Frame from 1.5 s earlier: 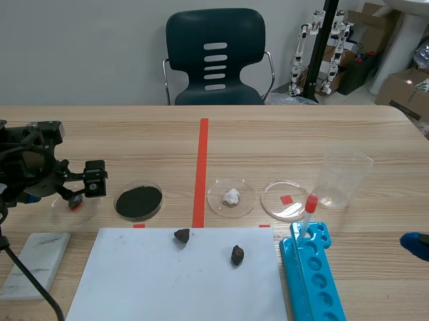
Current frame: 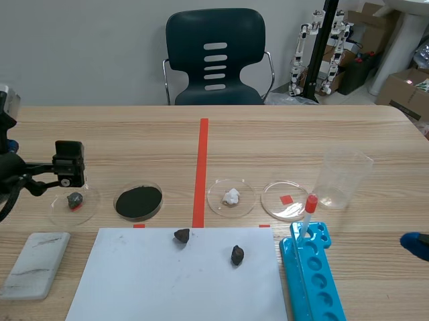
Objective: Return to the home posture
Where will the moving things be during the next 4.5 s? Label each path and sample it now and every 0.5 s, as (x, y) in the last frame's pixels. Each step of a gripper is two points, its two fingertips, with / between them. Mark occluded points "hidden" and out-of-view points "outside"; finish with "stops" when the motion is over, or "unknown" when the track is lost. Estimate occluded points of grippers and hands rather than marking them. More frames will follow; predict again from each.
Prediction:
robot's left gripper: (19, 146)/(75, 146) (2, 177)/(74, 190) (34, 171)/(115, 210) (64, 186)/(150, 231) stops

